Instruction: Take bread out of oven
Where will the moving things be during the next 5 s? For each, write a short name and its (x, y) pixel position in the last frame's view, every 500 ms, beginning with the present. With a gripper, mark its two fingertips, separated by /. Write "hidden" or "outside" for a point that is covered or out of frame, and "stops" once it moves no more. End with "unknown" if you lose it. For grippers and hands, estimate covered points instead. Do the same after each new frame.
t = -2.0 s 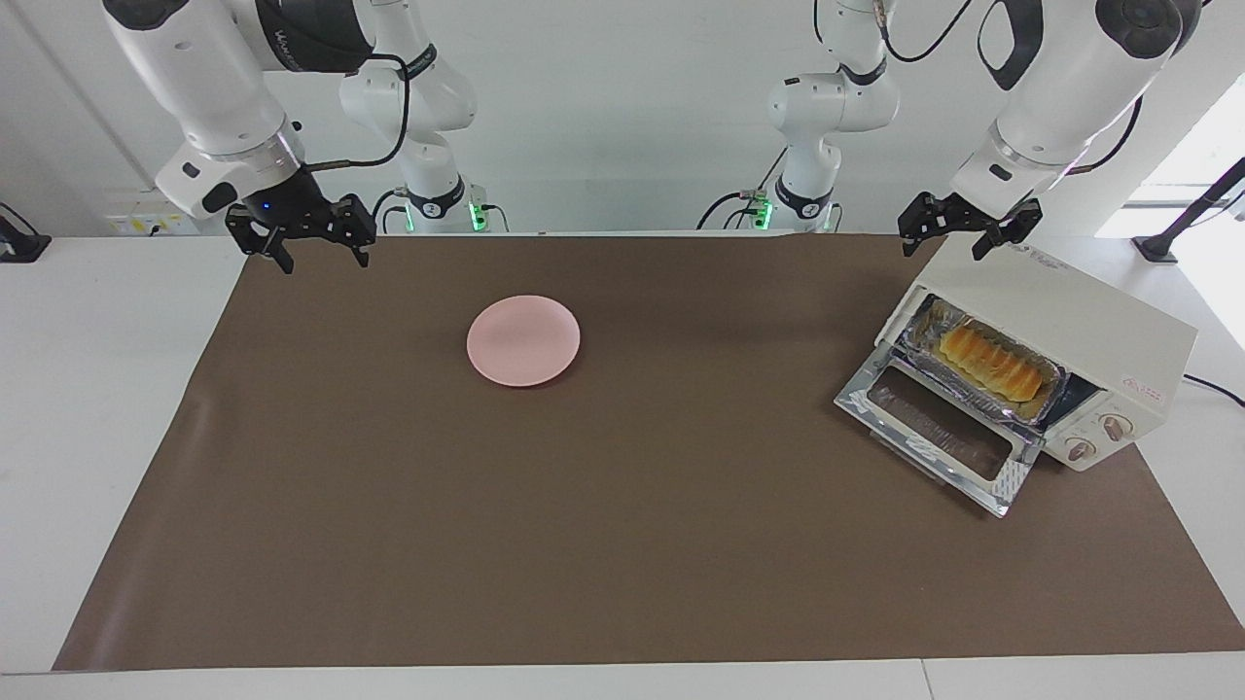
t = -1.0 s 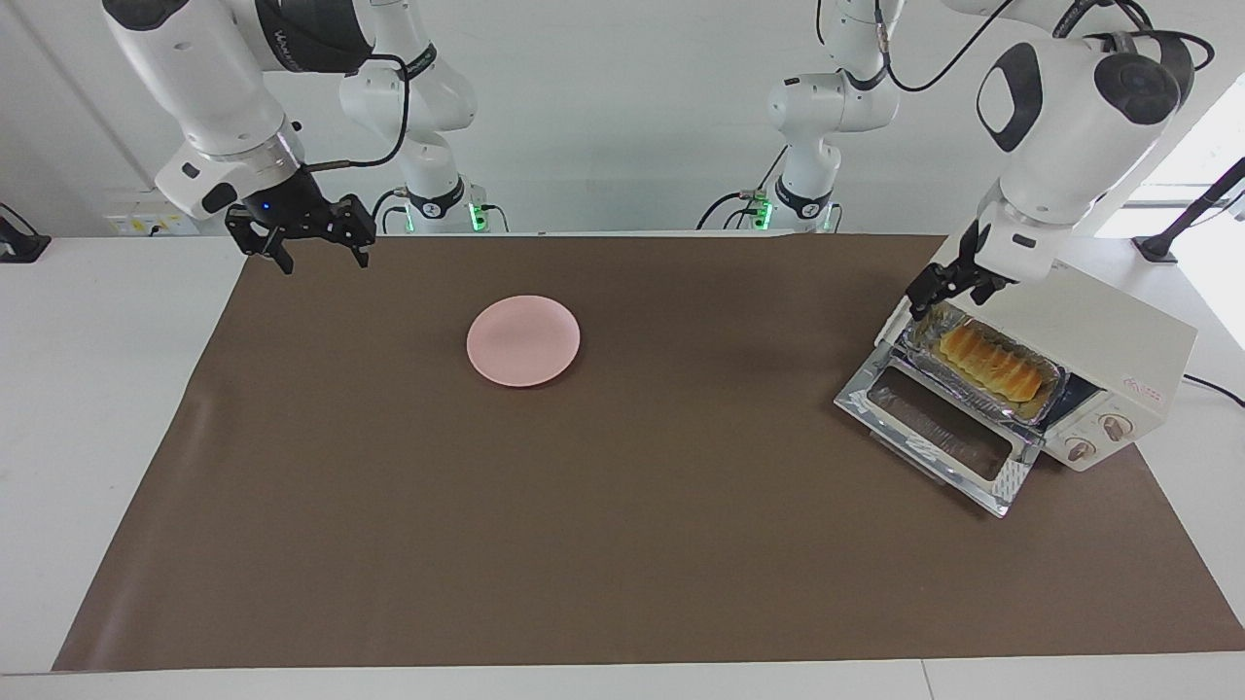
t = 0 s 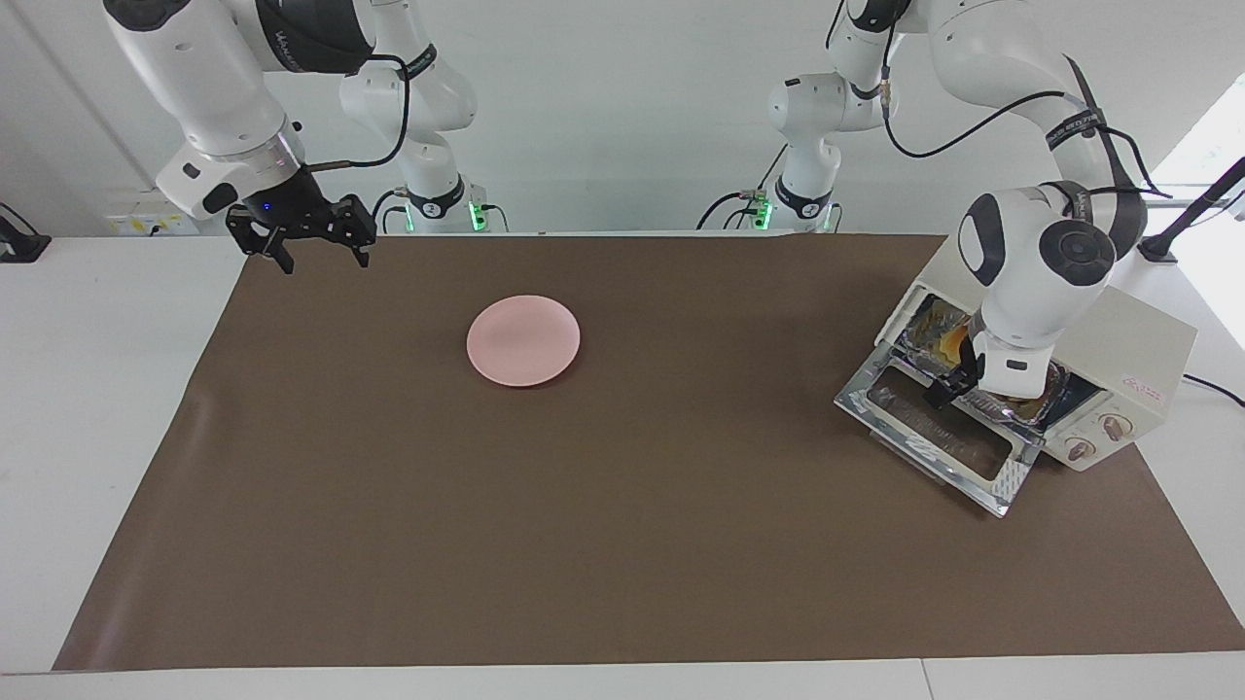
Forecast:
foil tray: (982, 362) (977, 369) (948, 387) (765, 377) (724, 382) (714, 380) stops
golden bread loaf: (990, 362) (985, 375) (959, 398) (771, 387) (730, 392) stops
robot's left gripper: (937, 405)/(981, 377) (942, 399)/(956, 390) (894, 414)/(895, 413) (723, 383)/(723, 382) (682, 387)/(684, 387) (691, 383)/(740, 381) (861, 317)/(921, 305) (902, 259)/(962, 248) (897, 268)/(957, 257) (893, 281)/(952, 270) (899, 279)/(958, 269)
robot's right gripper: (293, 268)/(363, 262) (293, 268)/(363, 262) (293, 268)/(363, 262) (293, 268)/(363, 262) (293, 268)/(362, 262) (300, 260)/(368, 255) (310, 257)/(378, 252) (473, 303)/(534, 305) (600, 344)/(655, 351) (621, 373)/(675, 384) (632, 386)/(685, 391)

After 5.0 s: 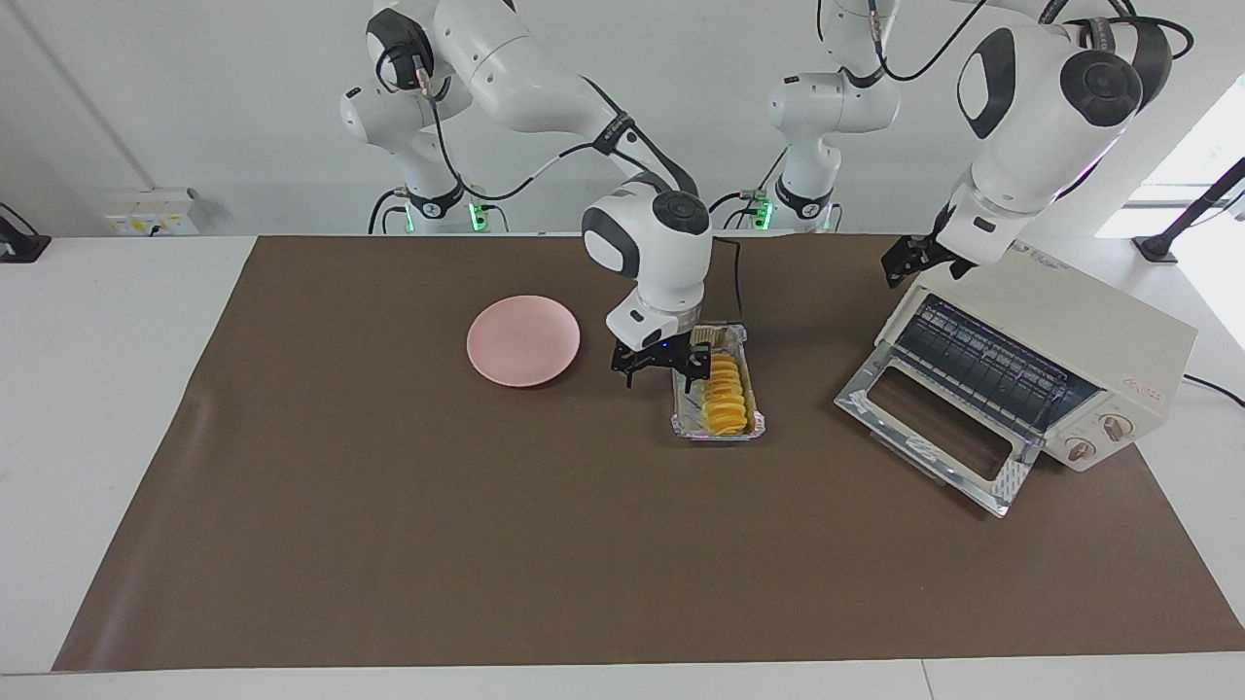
foil tray: (714, 379) (714, 379) (710, 381) (699, 383) (665, 404) (595, 442) (538, 473) (516, 489) stops
golden bread loaf: (722, 393) (722, 393) (720, 393) (705, 395) (670, 416) (604, 455) (553, 487) (532, 503) stops
robot's right gripper: (632, 385)/(685, 390) (633, 391)/(684, 390) (654, 390)/(669, 389) (665, 387)/(666, 387) (610, 414)/(611, 414) (527, 458)/(529, 458) (480, 494)/(481, 494) (454, 493)/(486, 491) (444, 466)/(504, 464) (471, 477)/(530, 477) (482, 494)/(540, 495)

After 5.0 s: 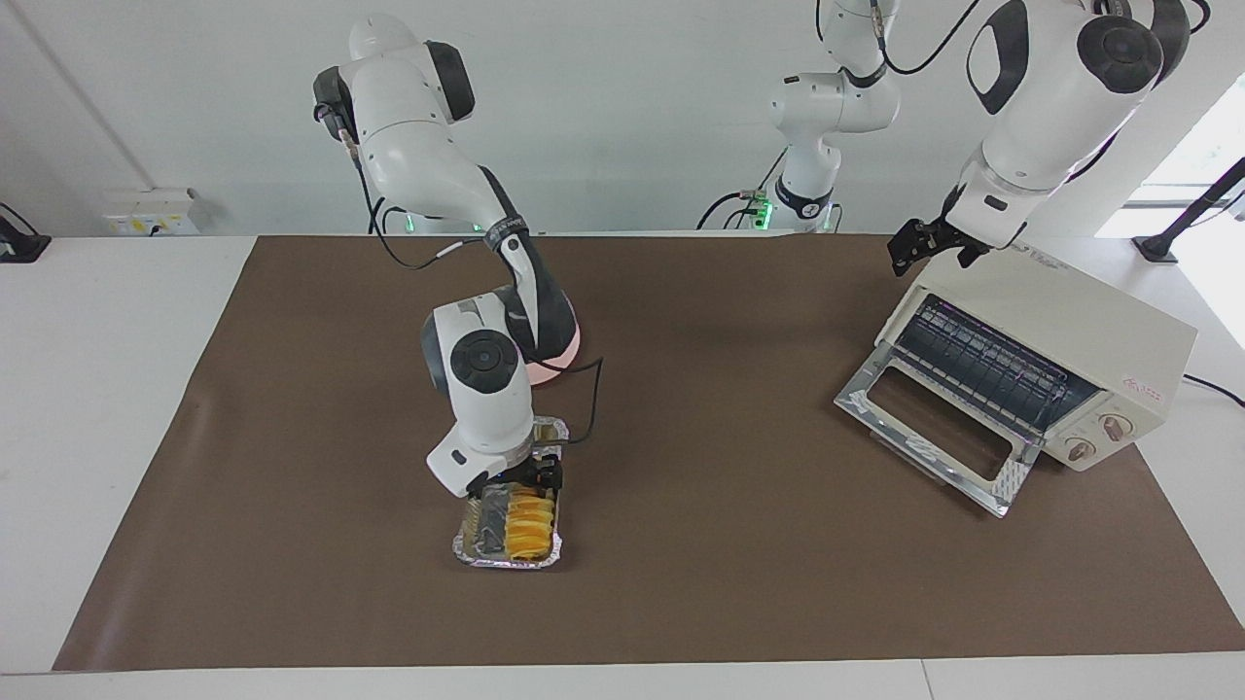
foil tray: (512, 492) (500, 500) (493, 502) stops
golden bread loaf: (529, 507) (518, 514) (510, 518) (503, 519) (499, 486) (498, 381) (510, 360) (529, 349) (541, 352) stops
robot's right gripper: (482, 493)/(540, 494) (501, 500)/(520, 500) (500, 503)/(507, 503) (495, 499)/(502, 499) (496, 462)/(503, 463) (489, 340)/(496, 341) (497, 311)/(503, 311) (531, 335)/(537, 335) (535, 340)/(541, 340) (518, 335)/(558, 335) (404, 330)/(466, 331)

